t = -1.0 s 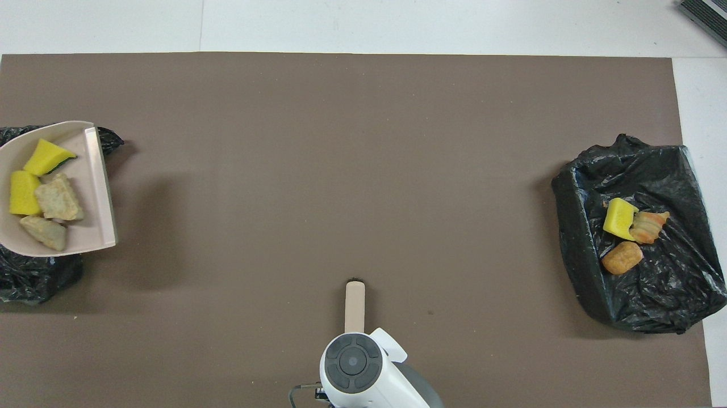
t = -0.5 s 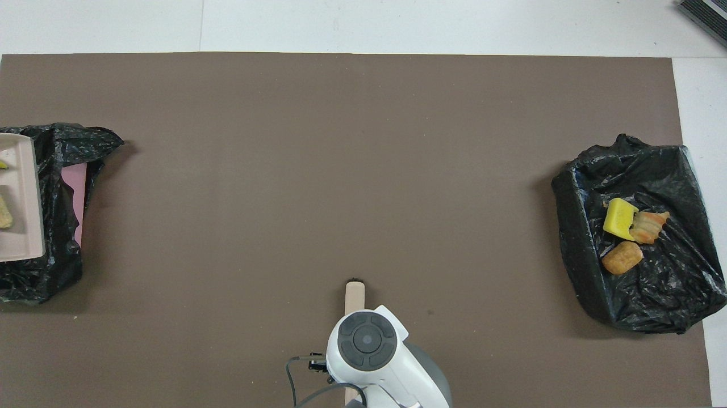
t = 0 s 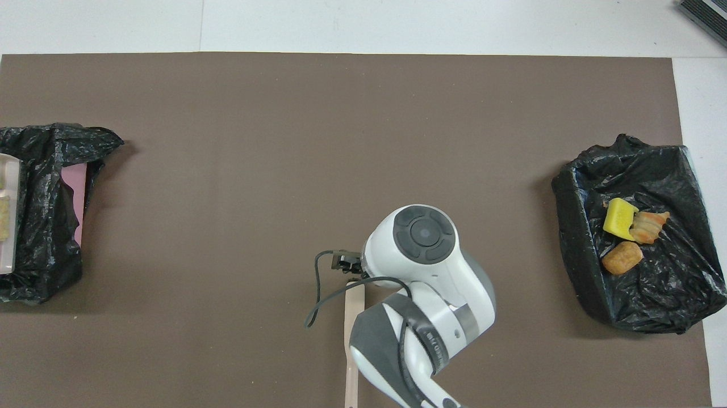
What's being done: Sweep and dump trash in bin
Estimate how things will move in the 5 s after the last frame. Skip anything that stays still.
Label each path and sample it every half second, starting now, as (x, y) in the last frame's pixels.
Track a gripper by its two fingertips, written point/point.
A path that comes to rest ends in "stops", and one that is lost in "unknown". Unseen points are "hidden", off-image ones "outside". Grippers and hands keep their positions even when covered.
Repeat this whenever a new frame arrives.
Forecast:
pale pink dustpan: (1, 213) hidden hidden hidden hidden (93, 152) (127, 152) (230, 155) (324, 165) (357, 176) (364, 181)
large beige bread piece: (2, 218) (23, 222) (17, 222) stops
robot's left gripper: outside outside outside outside outside outside (130, 216)/(111, 213) (249, 215)/(232, 213) (340, 227)/(324, 226) (375, 235)/(355, 236) (336, 201)/(294, 211)
robot's right gripper: (388, 281)/(345, 274) (461, 206)/(416, 199) (539, 184)/(486, 177) (612, 188)/(549, 180) (624, 185)/(558, 176) (641, 201)/(573, 192) (659, 204)/(589, 193) (669, 201)/(599, 193) (674, 201)/(603, 194) (672, 201)/(601, 195) (668, 204)/(596, 198)

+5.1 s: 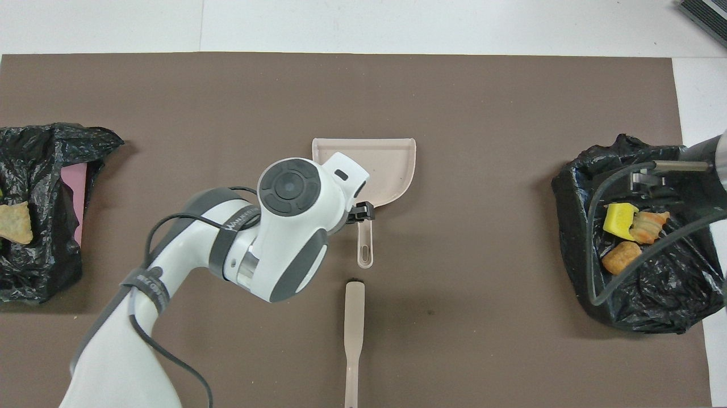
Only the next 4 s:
robot's left gripper: (324, 195)/(282, 205) (254, 170)/(210, 177) (168, 164)/(122, 167) (108, 170)/(57, 171) (84, 187)/(27, 183) (70, 203)/(9, 199) (55, 207)/outside stops
robot's right gripper: (668, 204)/(596, 198) (667, 204)/(596, 198) (667, 204)/(596, 198) (679, 203)/(608, 196) (685, 203)/(613, 195) (690, 203)/(619, 194) (697, 203)/(626, 193) stops

